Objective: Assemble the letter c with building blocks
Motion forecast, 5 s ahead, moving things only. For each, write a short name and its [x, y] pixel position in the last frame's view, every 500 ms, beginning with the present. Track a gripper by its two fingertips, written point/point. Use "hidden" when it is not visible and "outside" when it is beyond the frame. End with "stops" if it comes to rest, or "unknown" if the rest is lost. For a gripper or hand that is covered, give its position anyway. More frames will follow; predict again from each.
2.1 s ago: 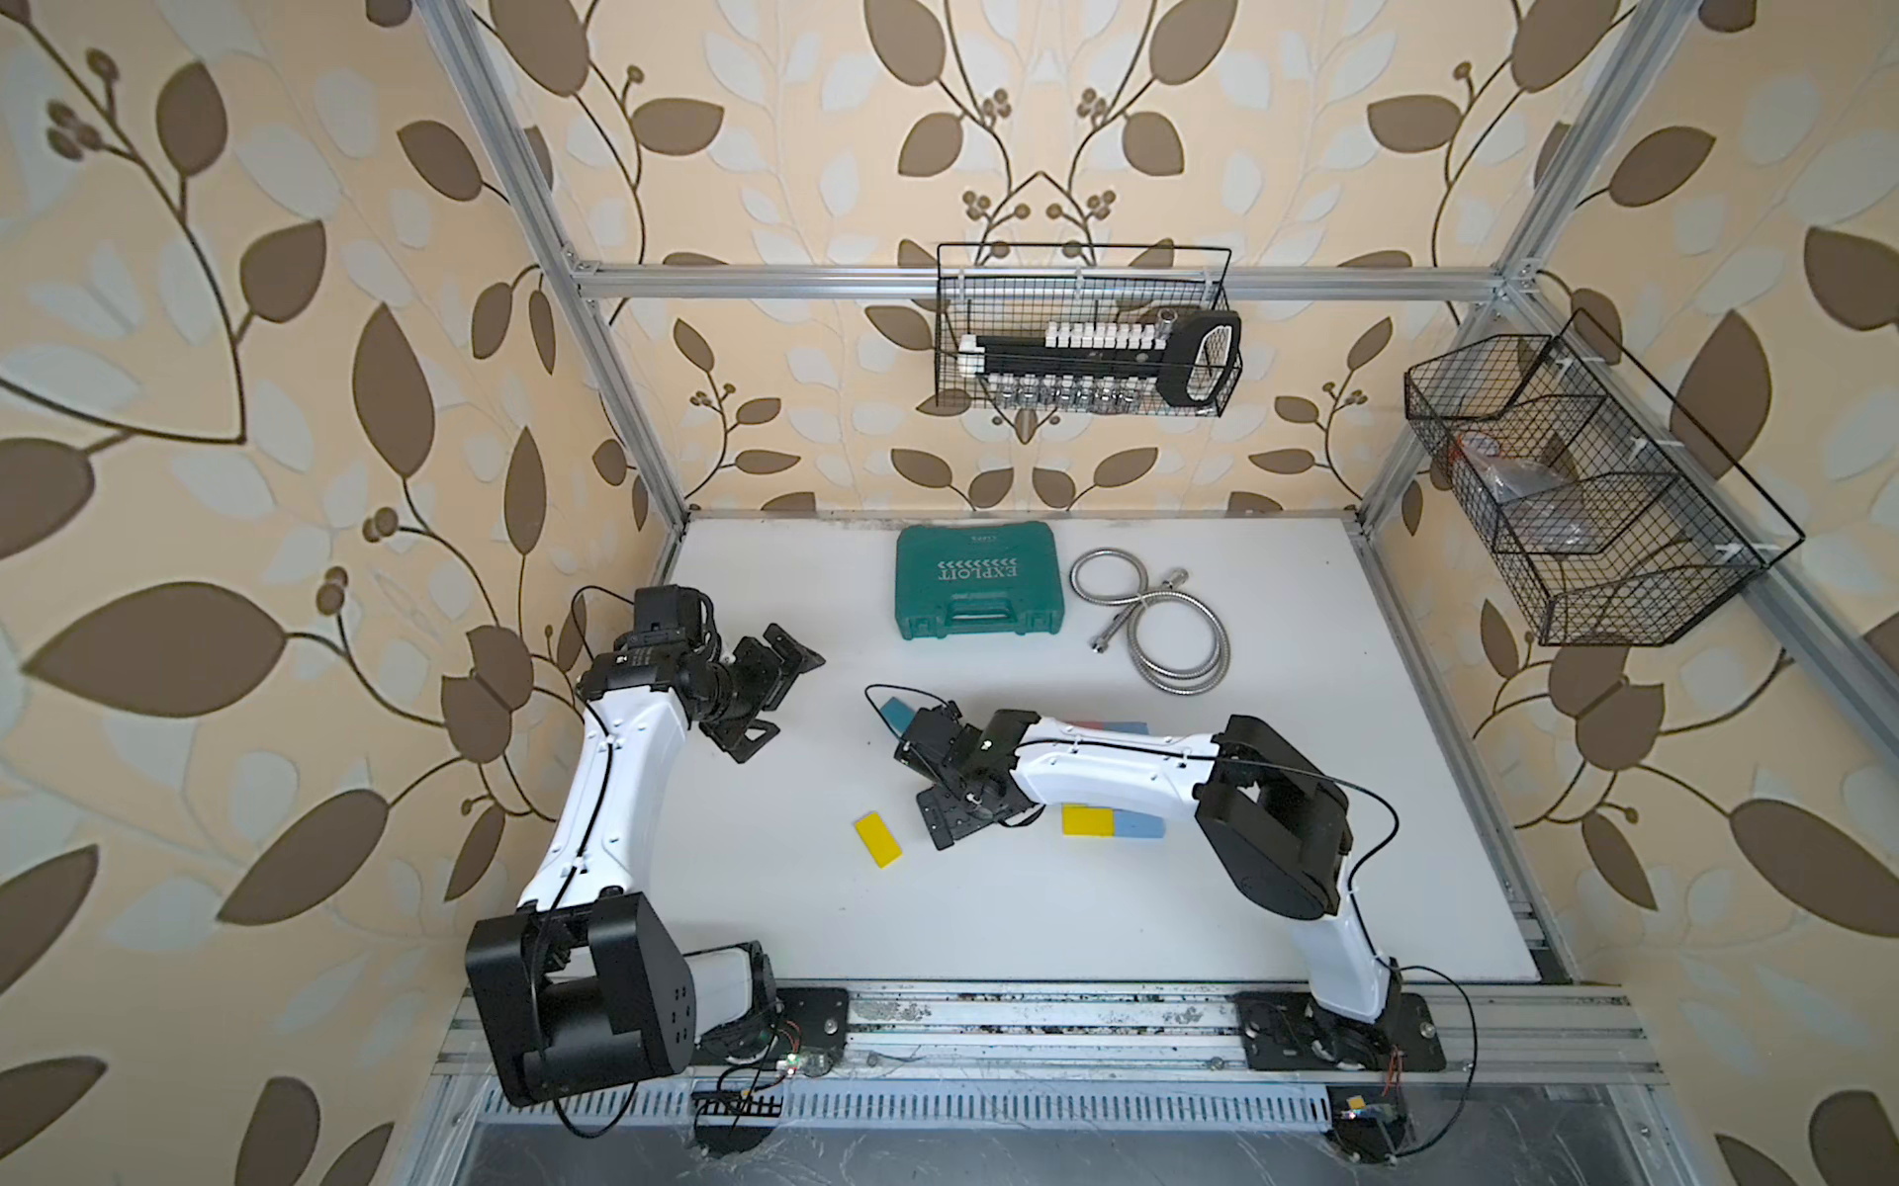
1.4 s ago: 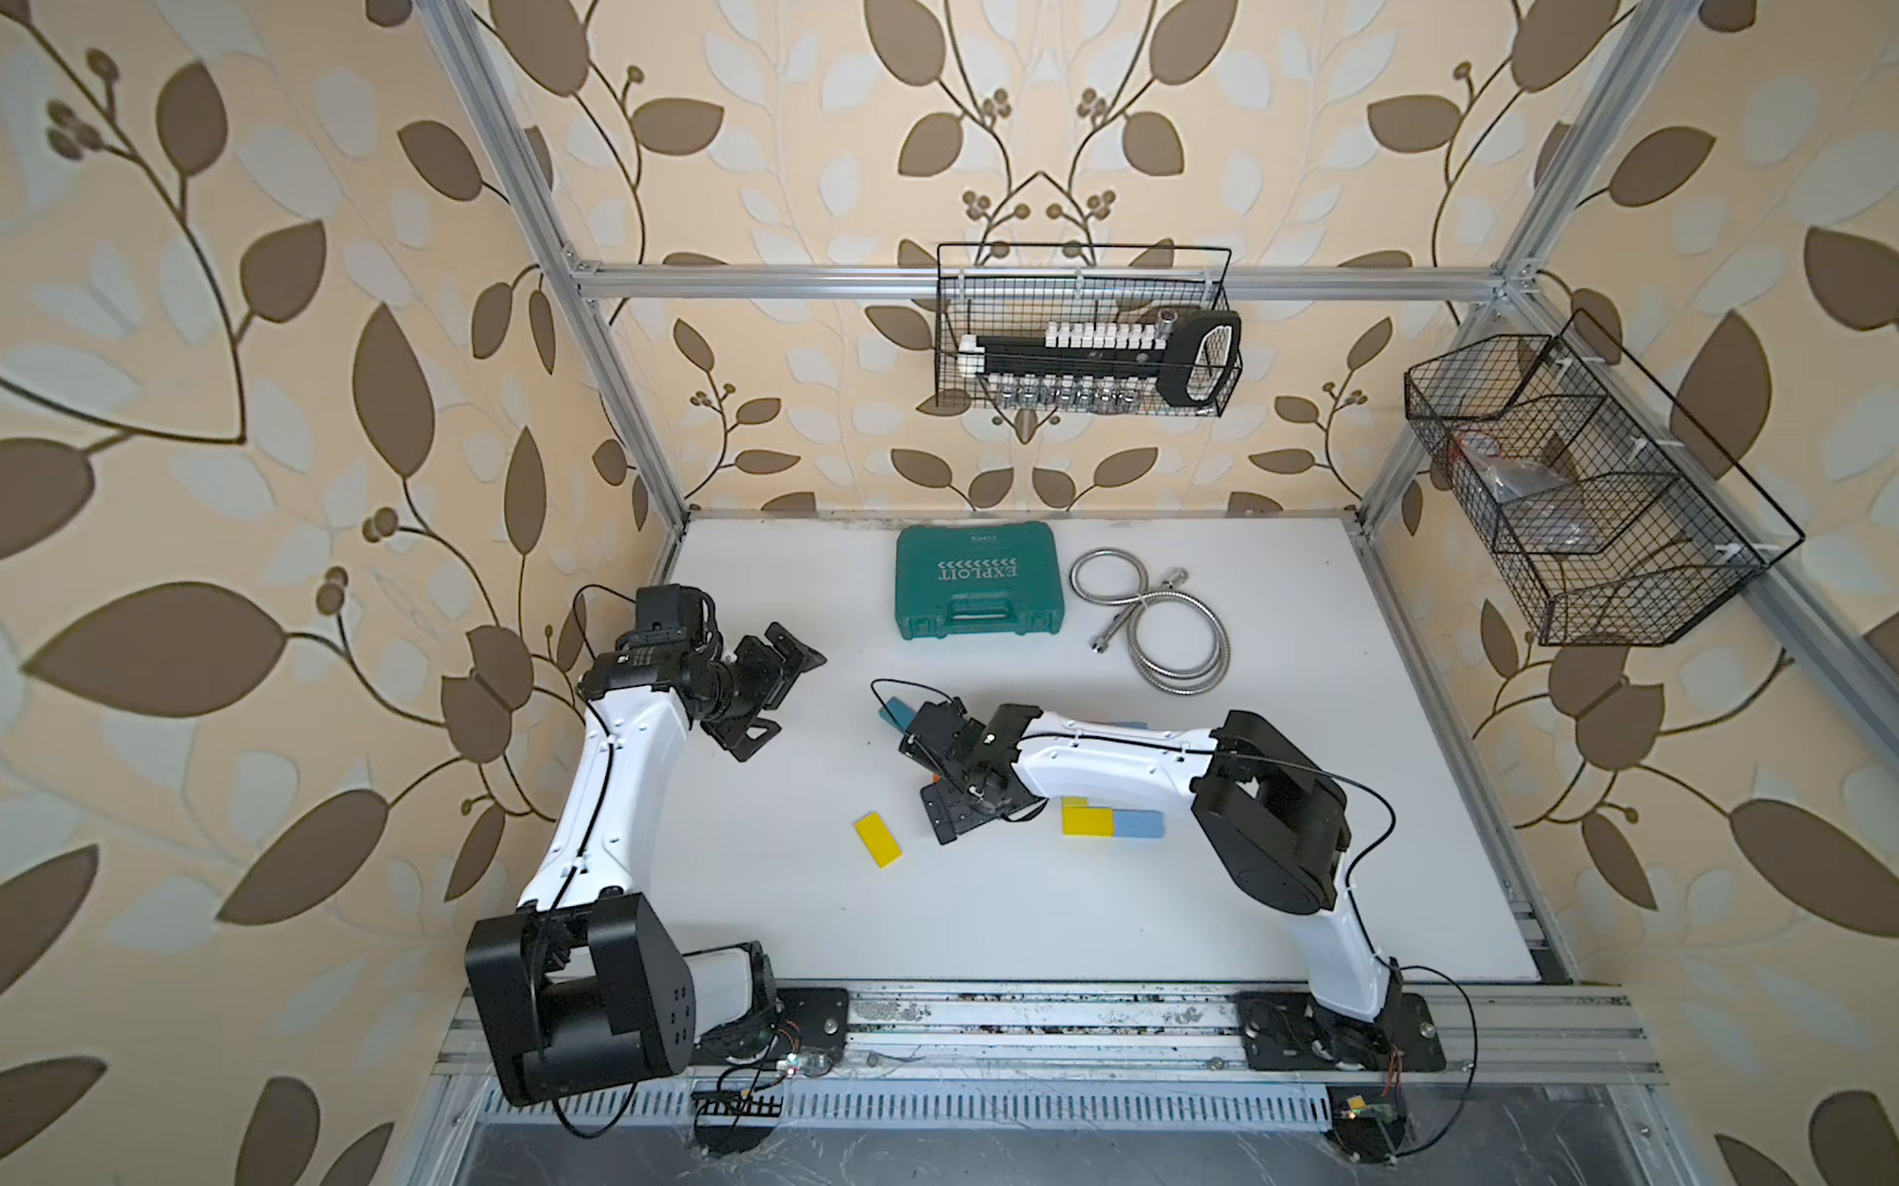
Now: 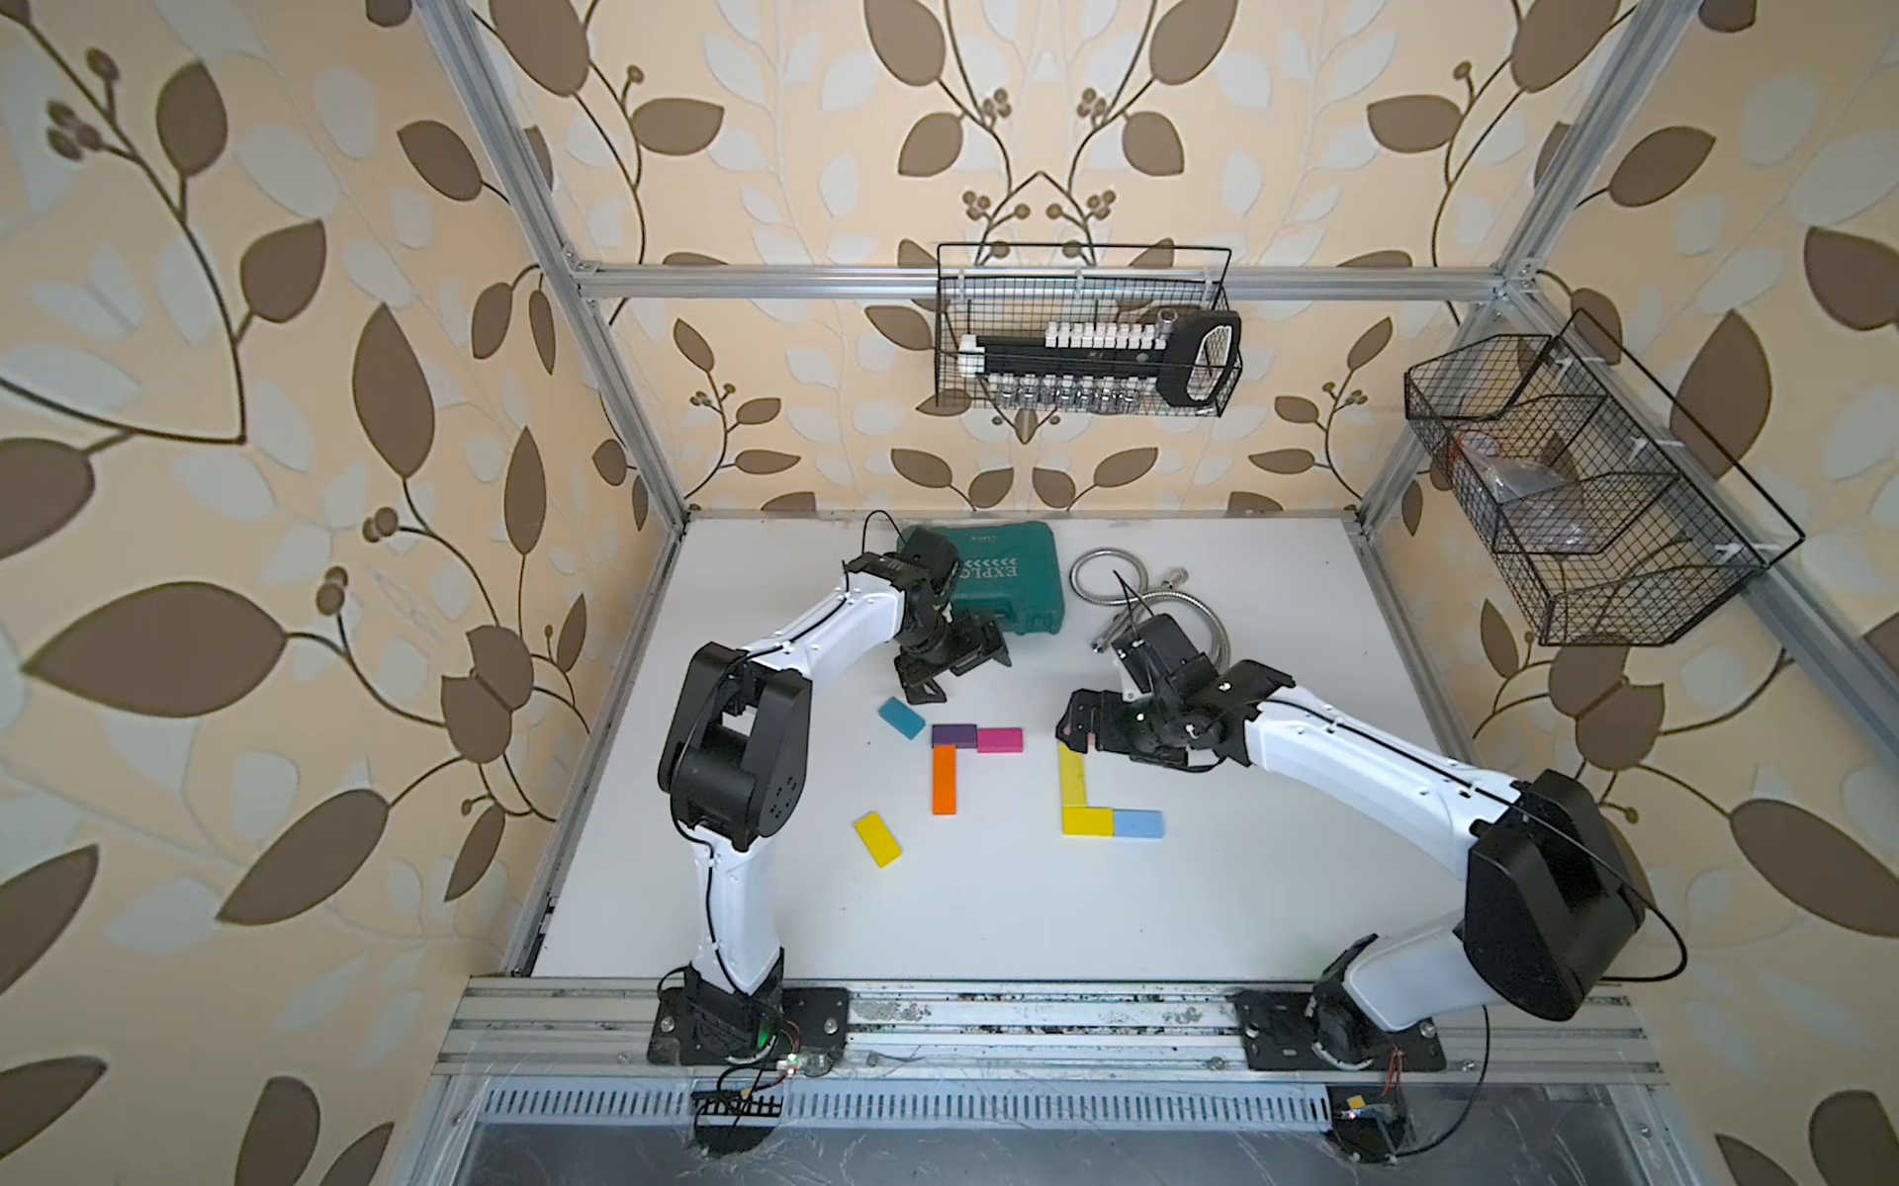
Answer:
robot's left gripper: [947, 695]/[1008, 661] [951, 698]/[1013, 667] [963, 711]/[1025, 682] [966, 714]/[1027, 685] [964, 721]/[1025, 691] [963, 680]/[1025, 650] [803, 678]/[854, 623] [766, 717]/[809, 653] [755, 720]/[794, 654] [762, 720]/[800, 653] [769, 727]/[805, 659]
robot's right gripper: [1061, 734]/[1127, 746] [1055, 738]/[1120, 751] [1048, 739]/[1112, 753] [1045, 742]/[1110, 756] [1045, 743]/[1109, 756] [1023, 763]/[1088, 765] [886, 825]/[939, 794] [867, 853]/[911, 820] [867, 857]/[886, 841] [915, 880]/[929, 868] [962, 895]/[971, 880]

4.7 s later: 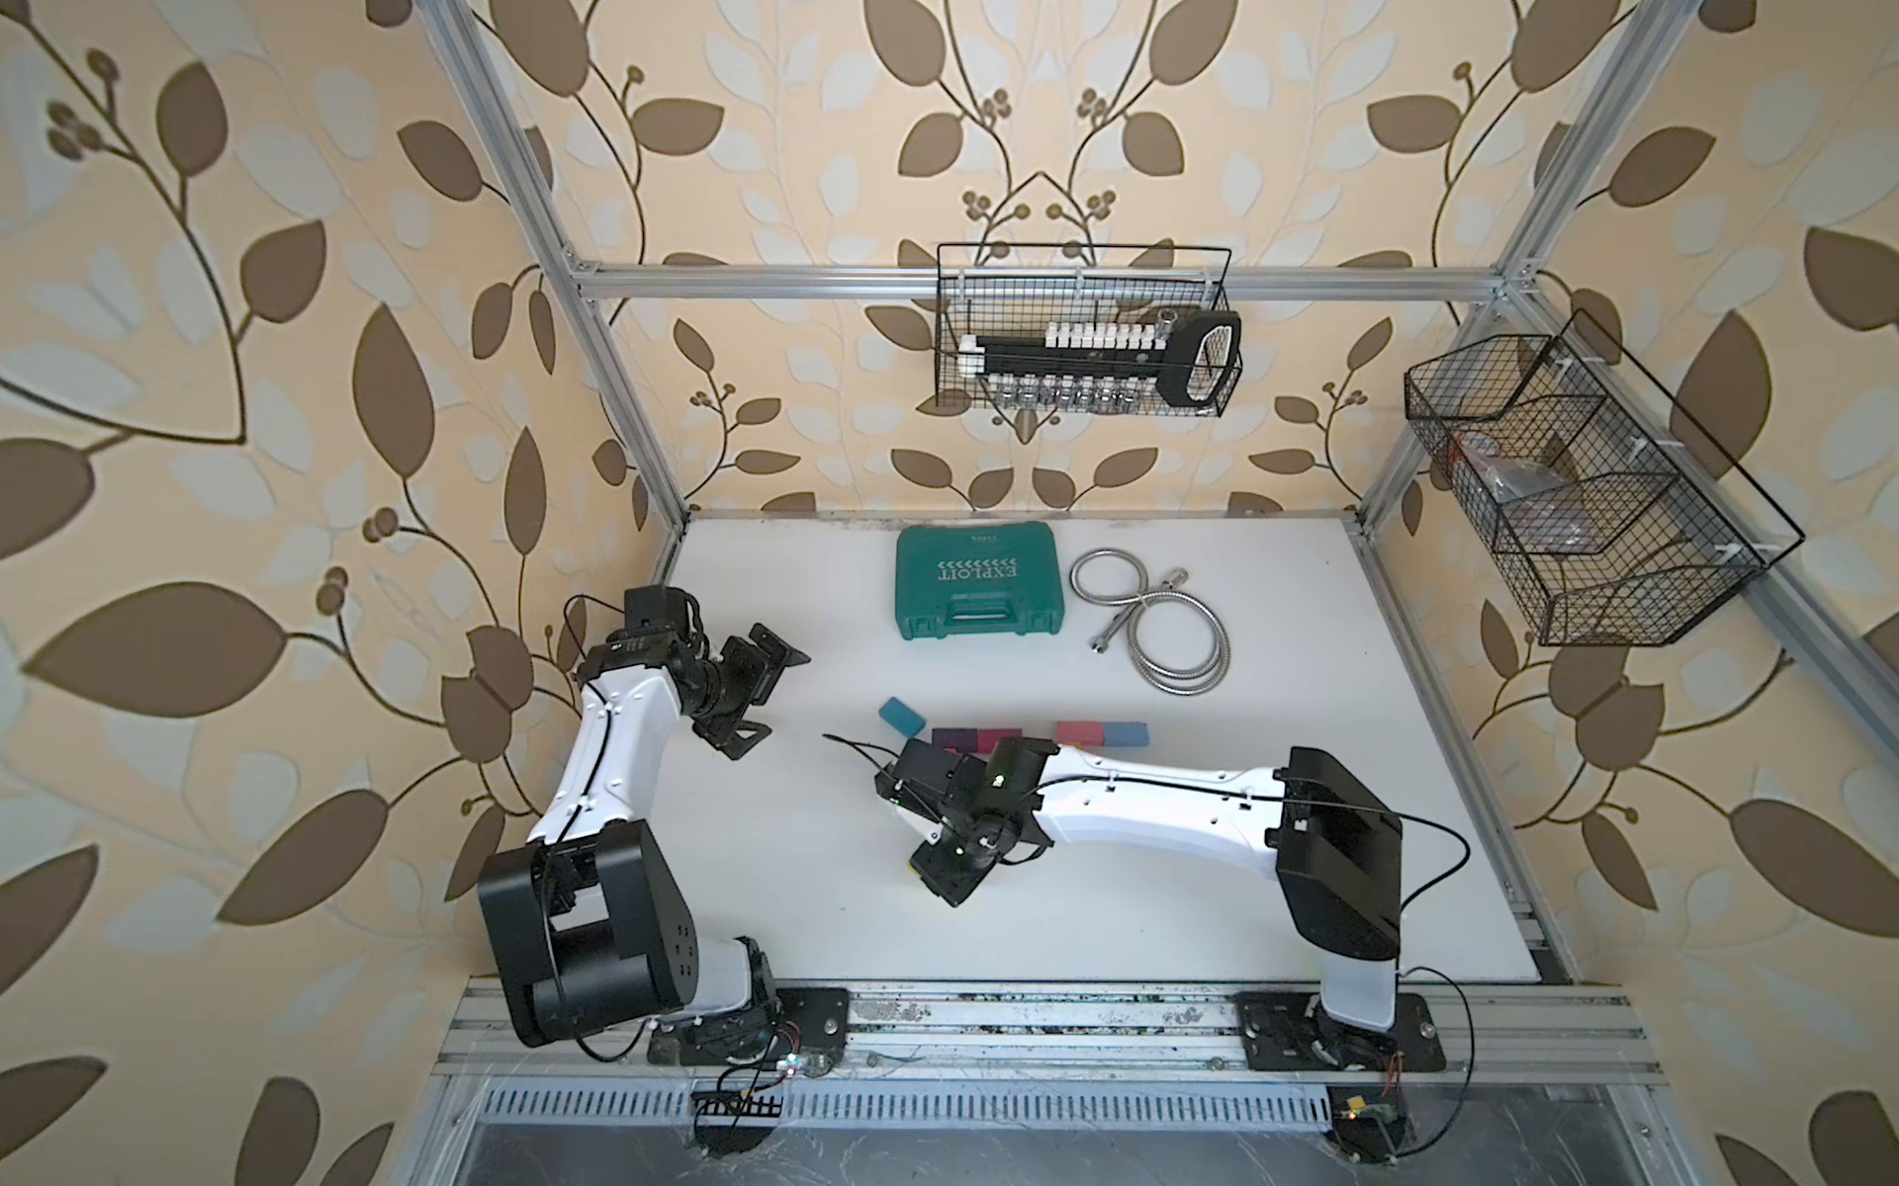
short yellow block: [932, 872] hidden [958, 881] [958, 865] [958, 863] hidden [958, 854] stops
robot's right gripper: [936, 884]/[948, 871] [962, 897]/[977, 873] [983, 903]/[1010, 860] [976, 871]/[1006, 833] [963, 872]/[995, 835] [955, 864]/[988, 829] [957, 865]/[989, 831] [964, 869]/[992, 839] [964, 866]/[988, 839] [960, 863]/[986, 835] [945, 843]/[993, 812]

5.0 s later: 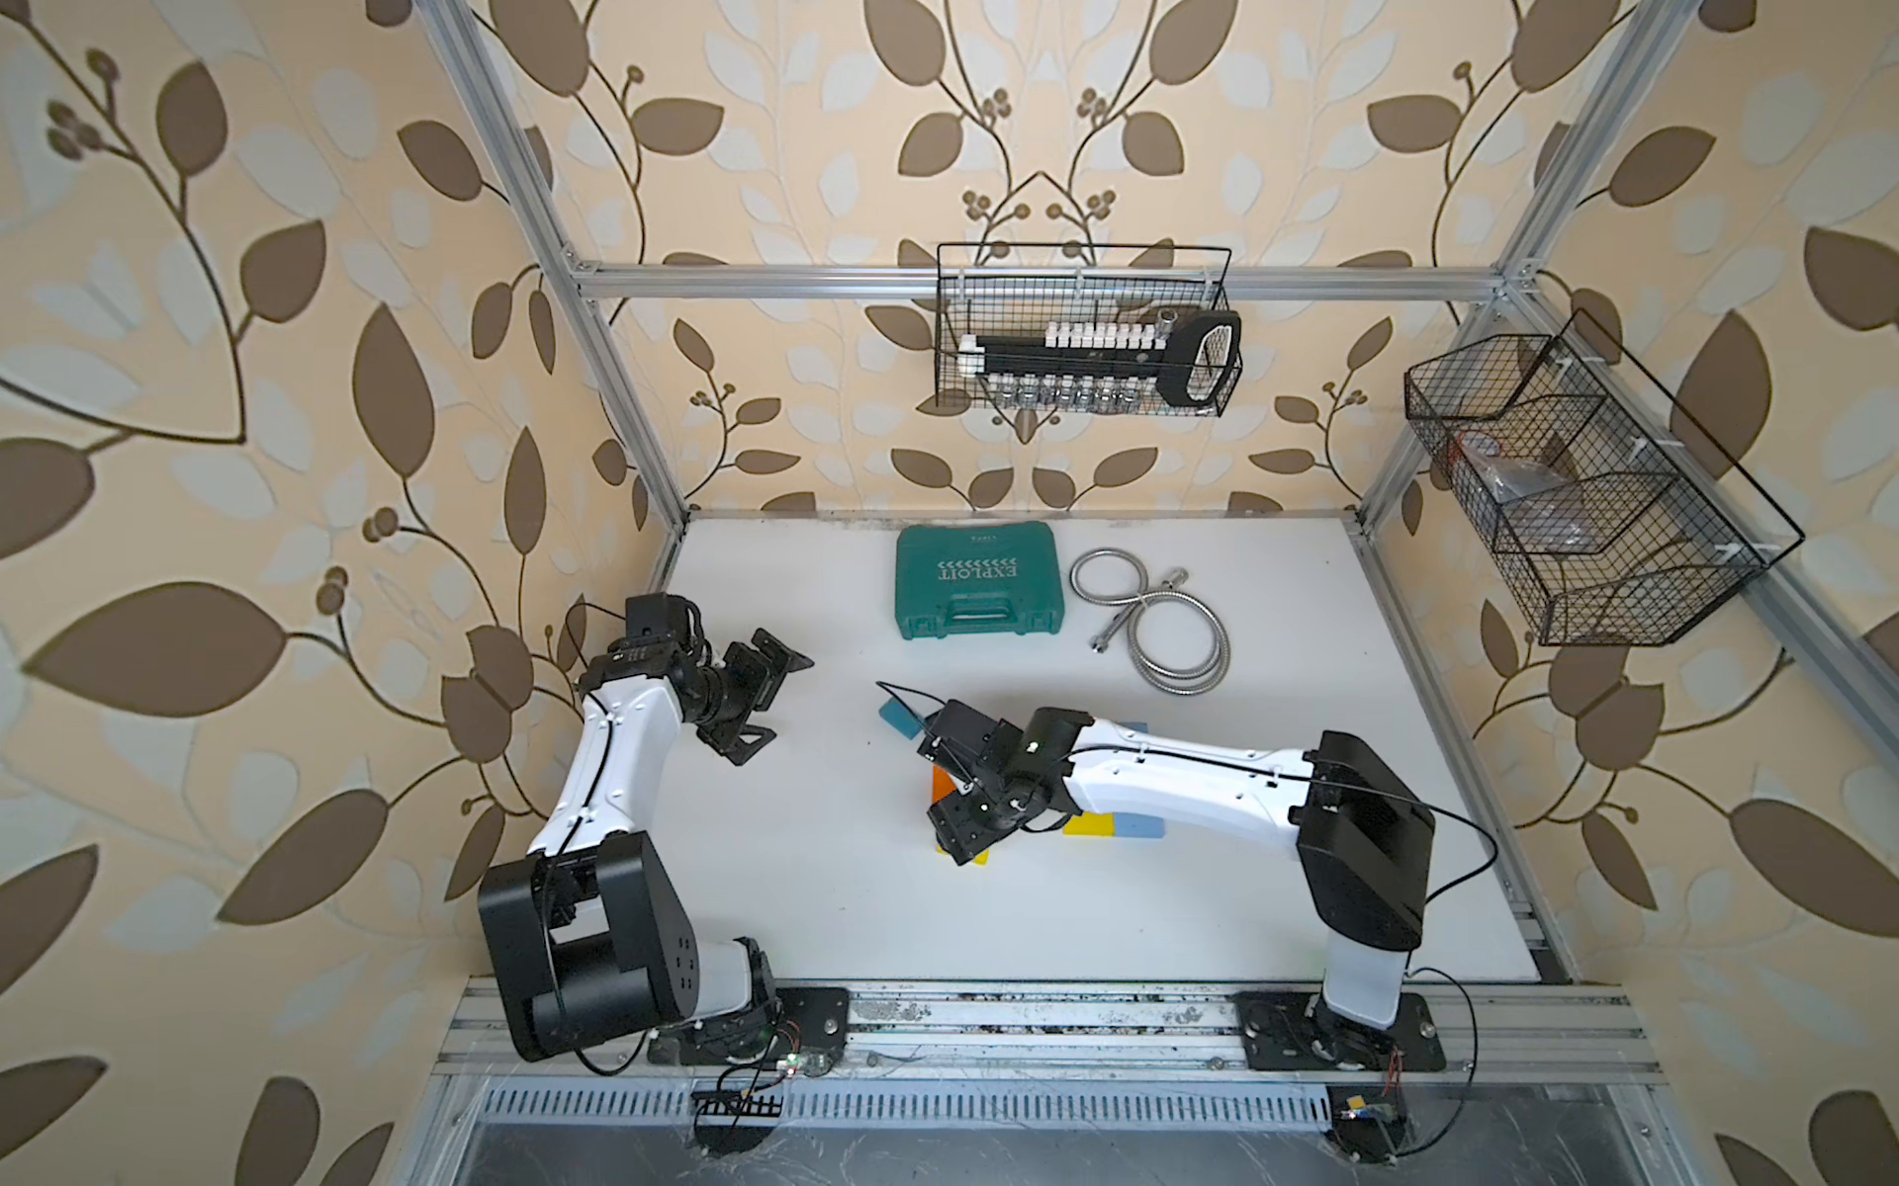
robot's right gripper: [945, 843]/[993, 812] [946, 876]/[1007, 865] [928, 872]/[987, 869] [925, 861]/[984, 860] [922, 850]/[980, 849] [904, 881]/[964, 872] [892, 880]/[952, 871] stops

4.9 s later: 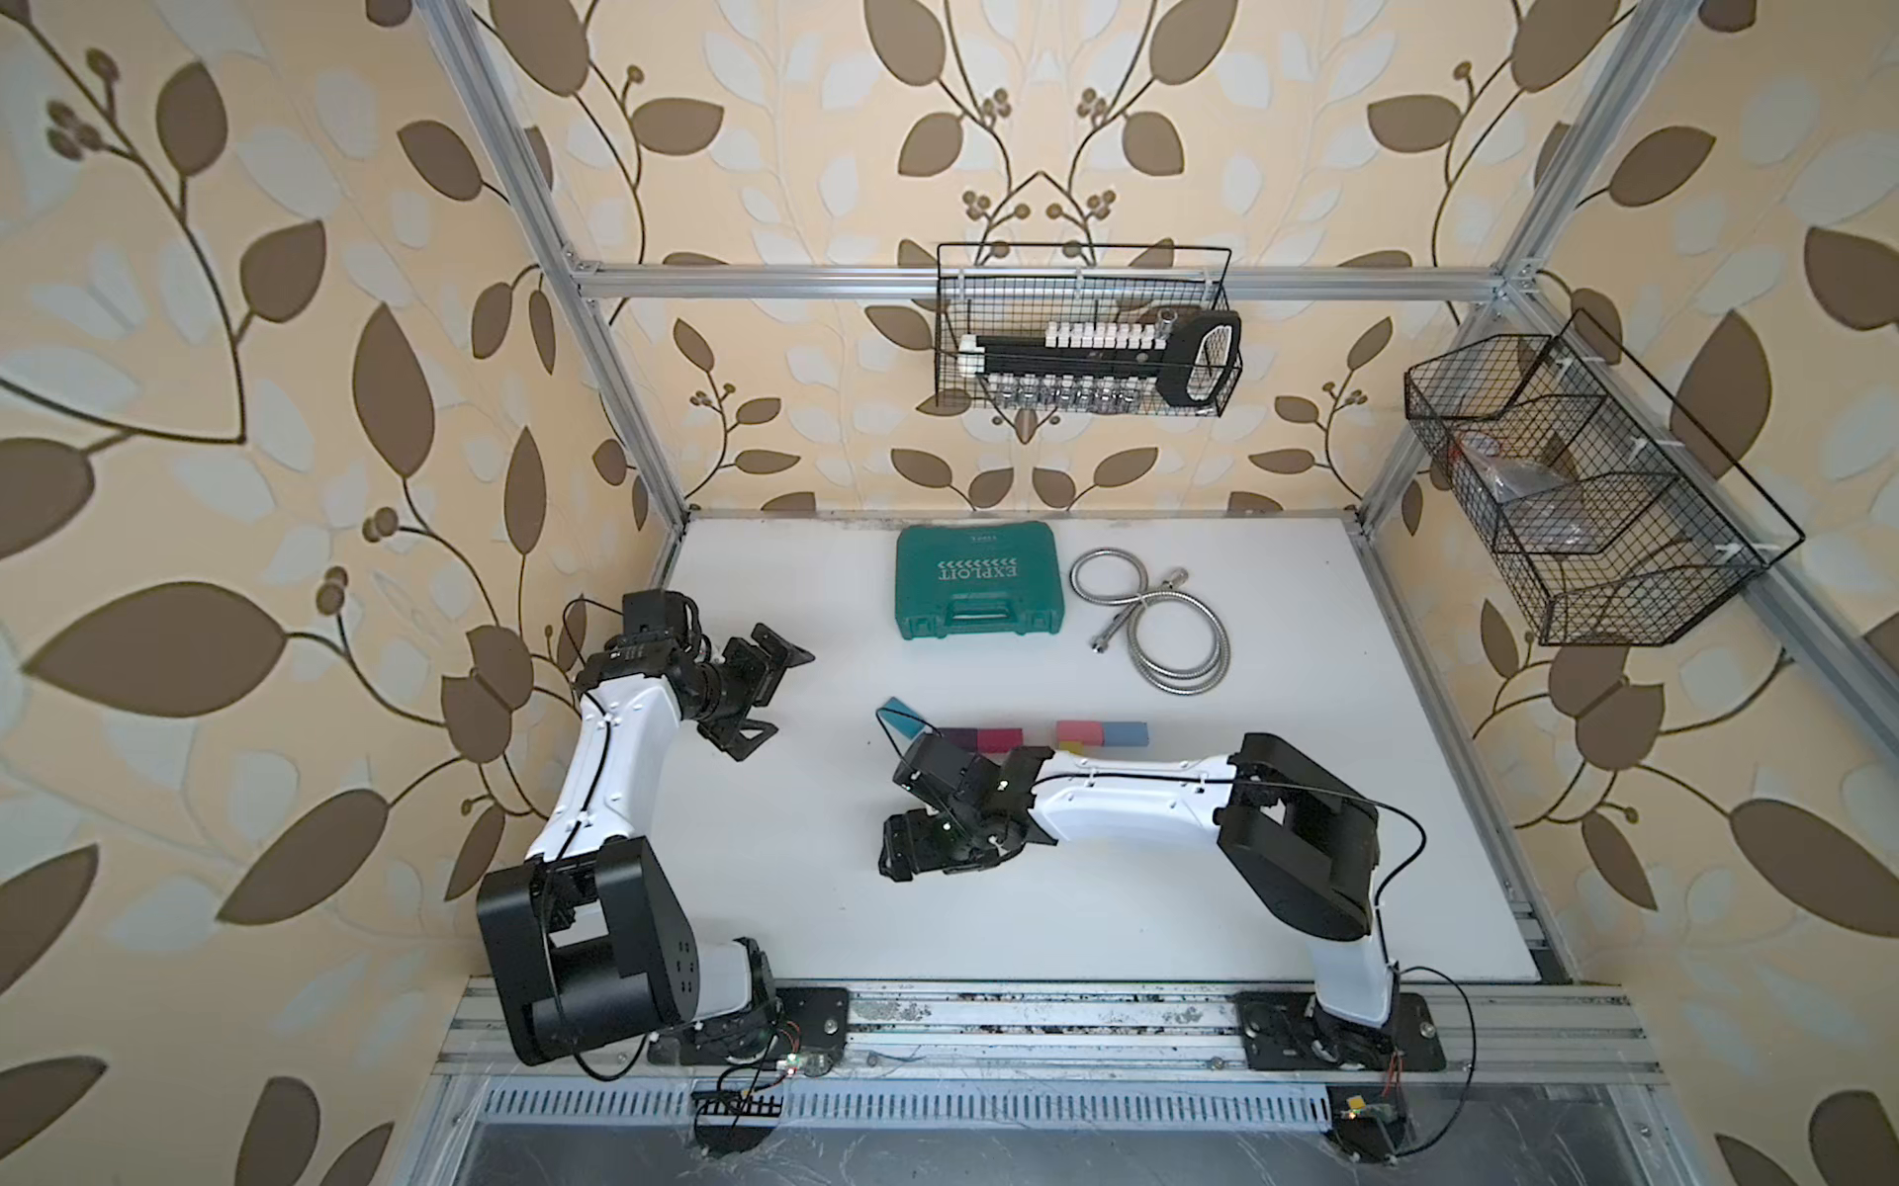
robot's left gripper: [775, 725]/[809, 657] [775, 724]/[809, 657] [782, 720]/[823, 656] [822, 711]/[887, 672] [772, 704]/[829, 651] [736, 727]/[781, 663] [747, 719]/[789, 654] [749, 714]/[790, 649] [751, 721]/[791, 656] [769, 726]/[807, 659] [785, 727]/[825, 660]
robot's right gripper: [885, 868]/[945, 860] [887, 863]/[947, 856] [899, 827]/[960, 821] [1033, 724]/[1099, 734] [927, 720]/[968, 700] [886, 732]/[921, 702] [884, 732]/[916, 703] [892, 726]/[916, 706] [888, 723]/[900, 713] [940, 697]/[955, 692] [1012, 847]/[1026, 837]

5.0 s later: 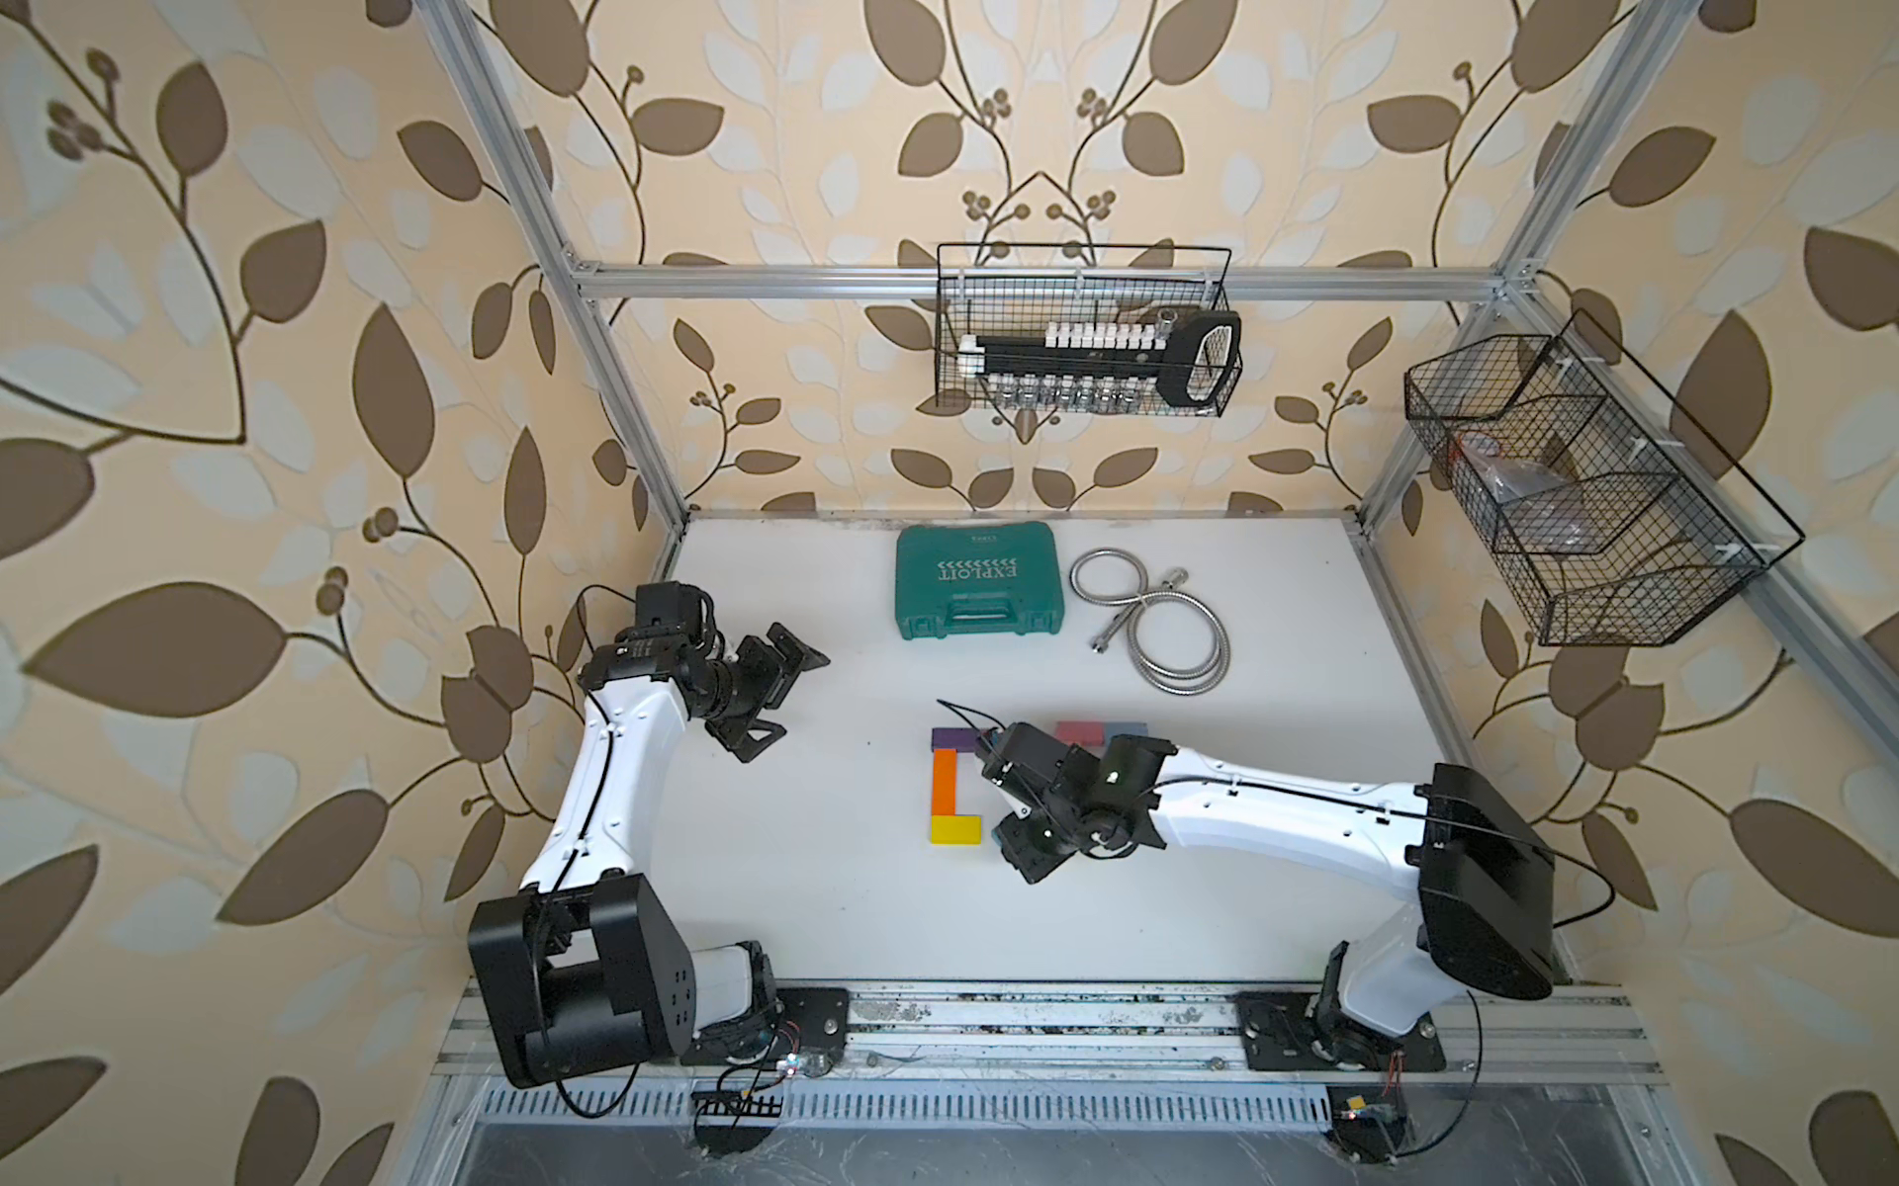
robot's right gripper: [1011, 852]/[1025, 842] [1012, 895]/[1038, 870] [1004, 917]/[1043, 874] [1023, 930]/[1063, 888] [1021, 916]/[1062, 874] [1029, 881]/[1069, 843] [1024, 870]/[1063, 833] [1032, 896]/[1069, 857] [1031, 882]/[1067, 843] [1025, 868]/[1061, 830] [1014, 901]/[1063, 869]

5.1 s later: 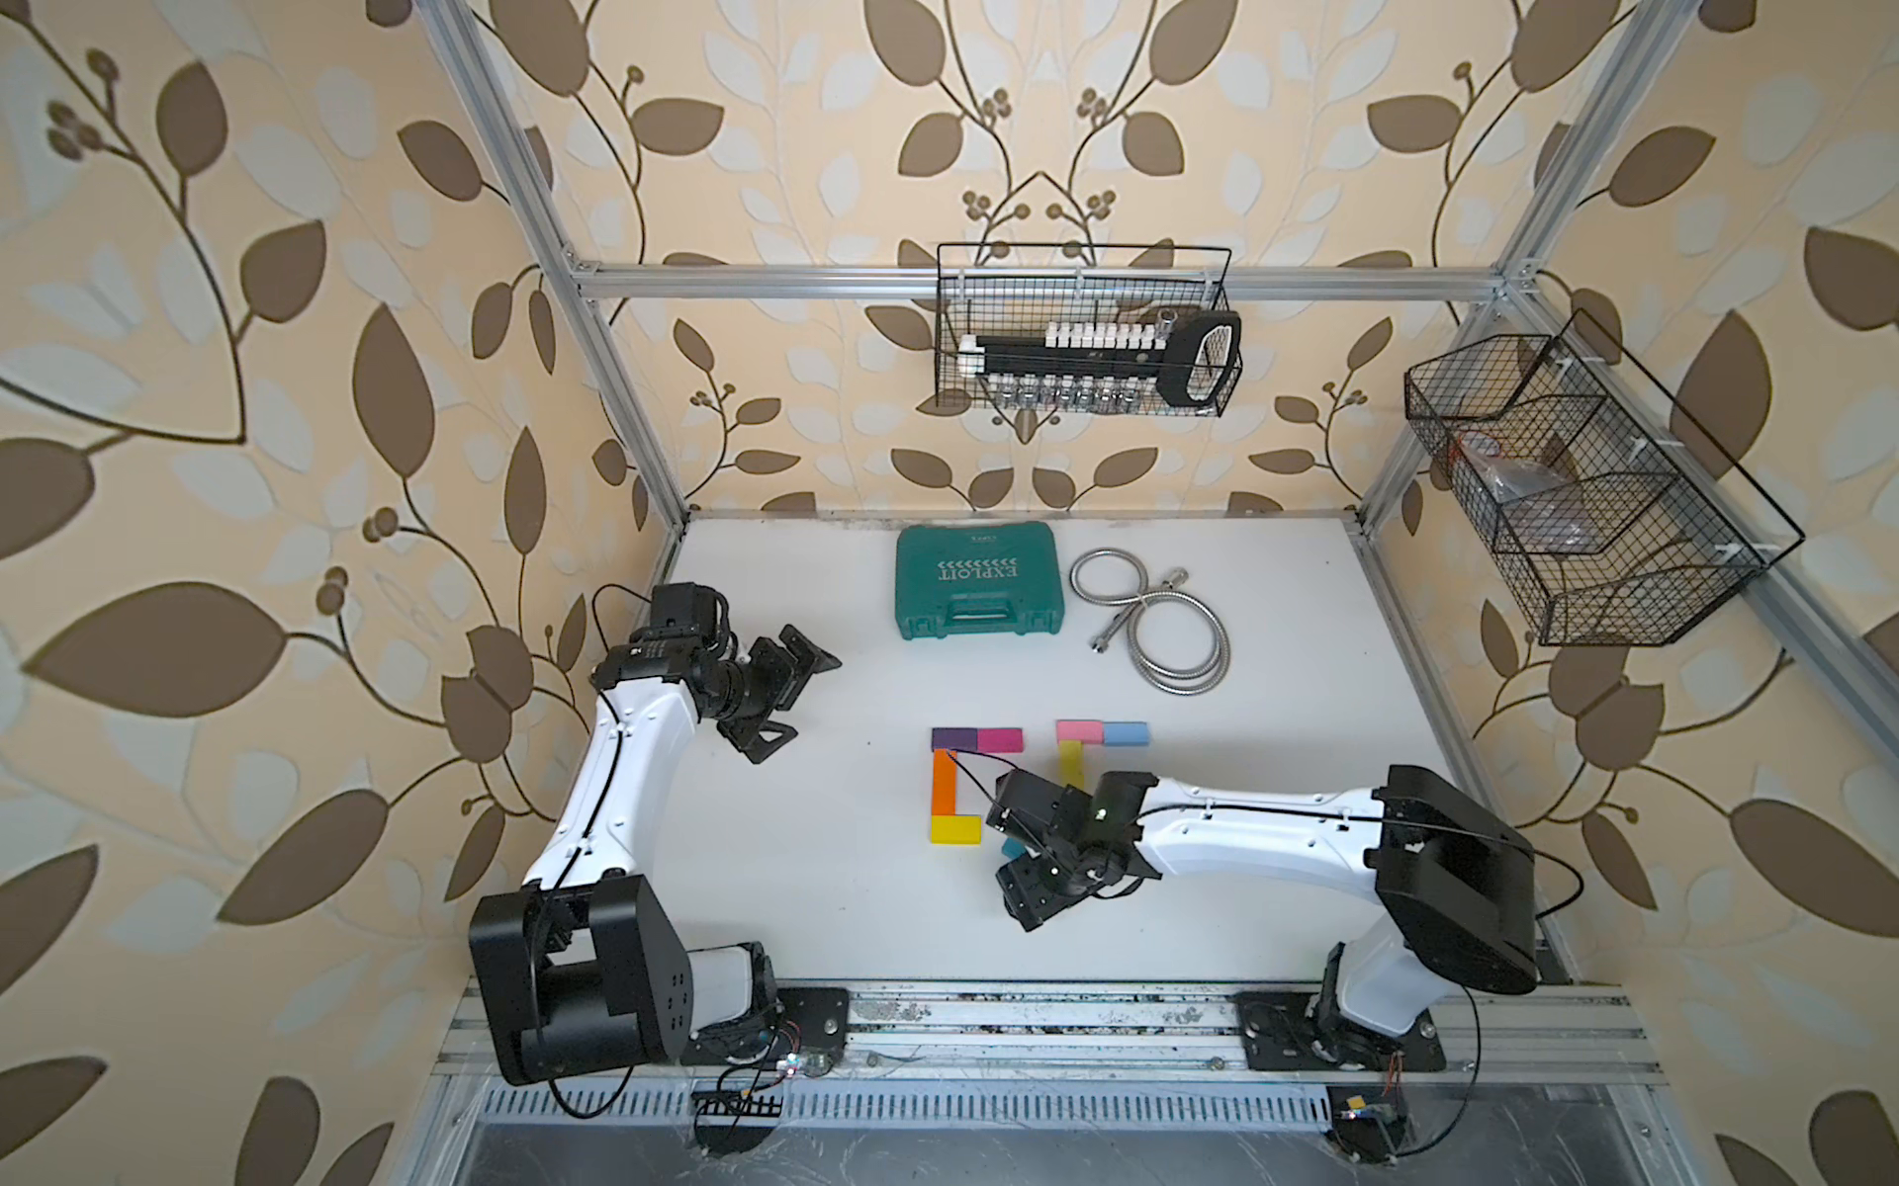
robot's right gripper: [1012, 909]/[1063, 880] [995, 913]/[1046, 889] [997, 892]/[1049, 872] [1002, 884]/[1054, 866] [1001, 873]/[1053, 856] [989, 864]/[1041, 850] [997, 861]/[1049, 843] [1021, 858]/[1065, 821] [1009, 863]/[1047, 818] stops

